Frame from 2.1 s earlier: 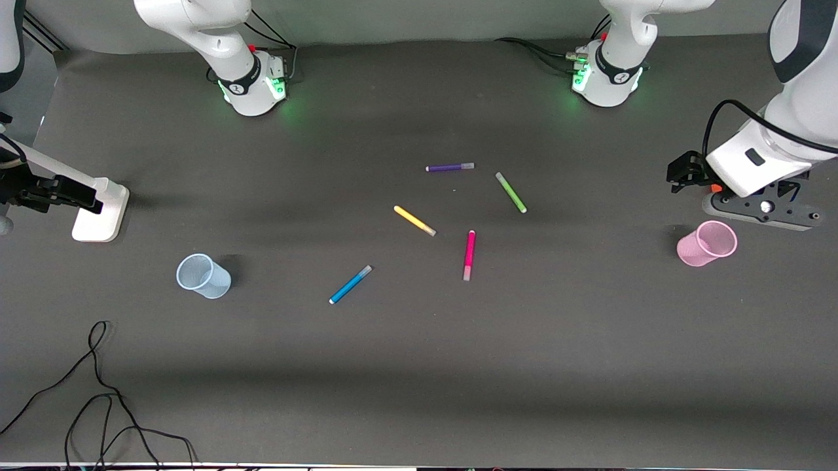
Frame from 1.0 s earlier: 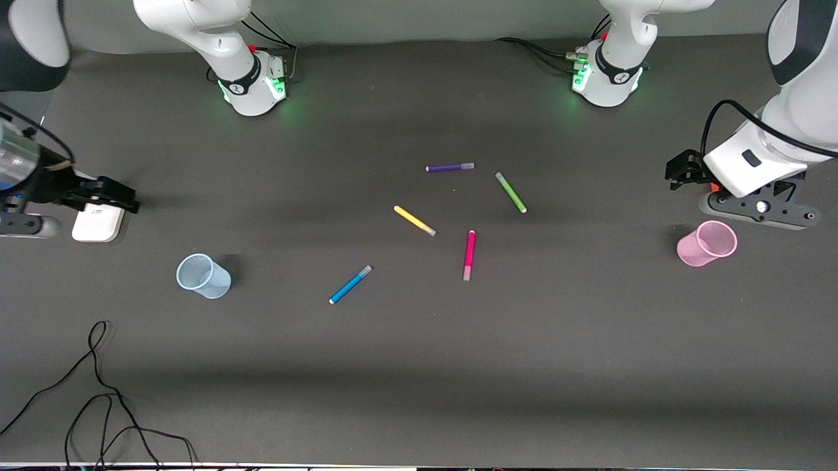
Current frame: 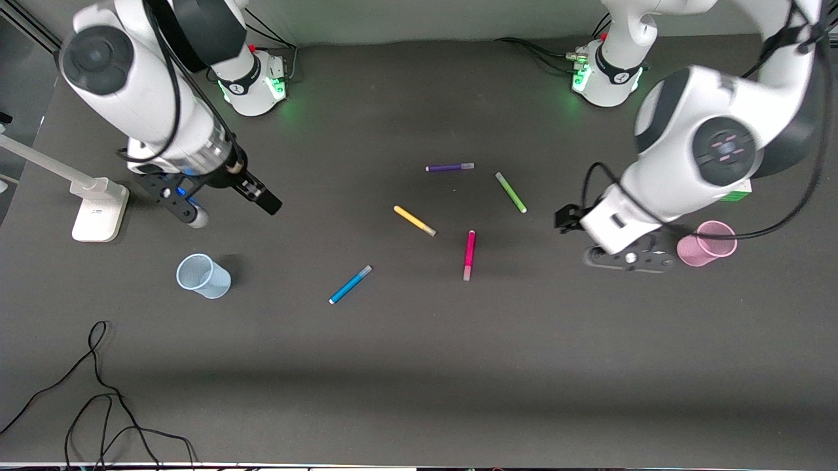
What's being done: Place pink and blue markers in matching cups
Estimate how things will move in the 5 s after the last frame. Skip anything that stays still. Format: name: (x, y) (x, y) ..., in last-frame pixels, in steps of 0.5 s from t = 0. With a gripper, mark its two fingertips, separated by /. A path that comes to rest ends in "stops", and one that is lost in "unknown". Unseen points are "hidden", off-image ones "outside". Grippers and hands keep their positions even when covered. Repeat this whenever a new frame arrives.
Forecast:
blue marker: (350, 285) (350, 285) (350, 285) (350, 285) (350, 285) (350, 285) (350, 285) (349, 285) (347, 282) (330, 275) (288, 263)
pink marker: (469, 255) (469, 255) (469, 255) hidden hidden hidden hidden hidden hidden (686, 213) (727, 238)
robot's left gripper: (563, 229)/(607, 233) (528, 249)/(567, 251) (482, 258)/(517, 257) (462, 256)/(495, 255) (455, 256)/(484, 257) (466, 258)/(478, 258) (473, 258)/(479, 258) (527, 237)/(535, 238) (600, 199)/(609, 200) (693, 202)/(702, 207) (714, 234)/(720, 241)
robot's right gripper: (243, 183)/(276, 210) (293, 204)/(318, 236) (324, 211)/(348, 241) (331, 228)/(352, 256) (339, 250)/(358, 277) (344, 258)/(363, 284) (347, 261)/(365, 287) (352, 271)/(361, 283) (355, 276)/(358, 280) (346, 270)/(350, 274) (295, 249)/(301, 253)

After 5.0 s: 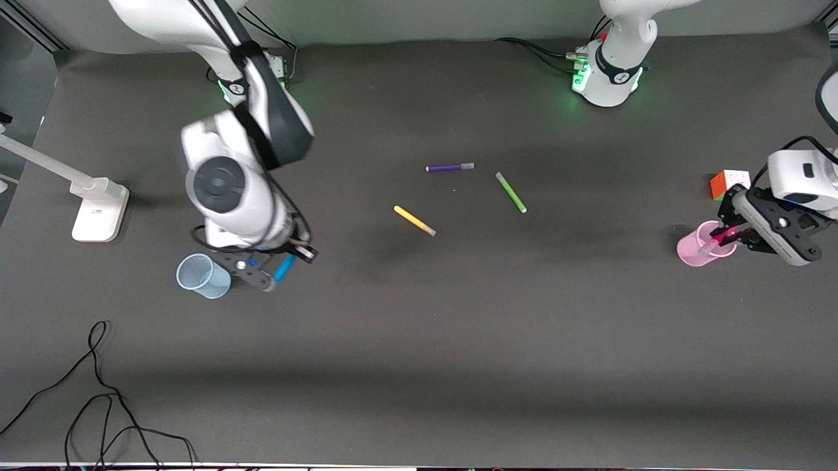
blue marker: (288, 263) (189, 251) (110, 243) (133, 234) (166, 232) (167, 237) (186, 245) (192, 246) (191, 250) (192, 255) (206, 270)
pink marker: (727, 238) (728, 239) (714, 241) (706, 244) (698, 247) stops
robot's left gripper: (714, 234)/(720, 241) (721, 235)/(725, 242) (709, 238)/(712, 244) (704, 236)/(707, 243) (707, 227)/(717, 252) (734, 225)/(754, 263) (742, 200)/(773, 239) (696, 195)/(741, 225) (629, 189)/(680, 202) (631, 173)/(684, 182) (631, 174)/(684, 183)
robot's right gripper: (295, 249)/(301, 253) (196, 235)/(204, 237) (110, 229)/(119, 229) (132, 221)/(140, 221) (164, 219)/(170, 219) (162, 227)/(168, 227) (182, 233)/(187, 233) (188, 235)/(193, 235) (186, 240)/(192, 240) (187, 243)/(192, 243) (175, 247)/(198, 247)

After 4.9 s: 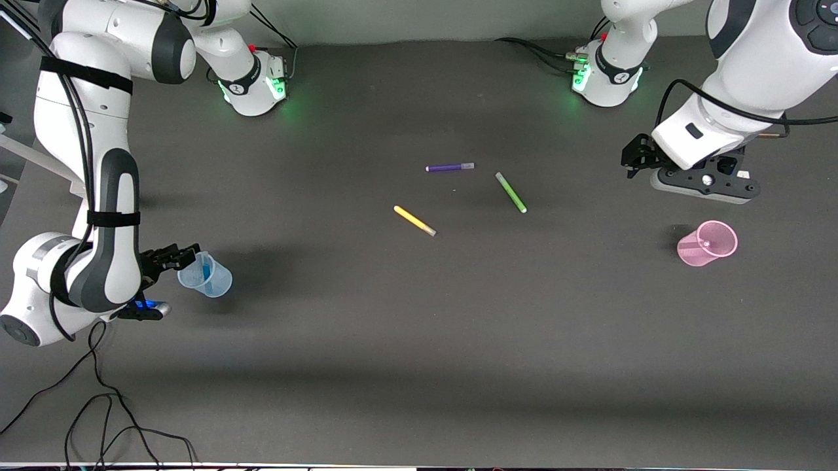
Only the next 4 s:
robot's left gripper: (631, 174)/(684, 183) (629, 170)/(681, 180) (642, 172)/(695, 182) (649, 174)/(702, 184) (655, 179)/(709, 189) (663, 194)/(719, 204) stops
robot's right gripper: (178, 247)/(197, 247) (157, 256)/(190, 254) (131, 248)/(170, 247) (115, 242)/(158, 244) (102, 233)/(149, 237) (72, 220)/(118, 223) (66, 219)/(114, 221) (55, 218)/(102, 219) (57, 216)/(105, 218)

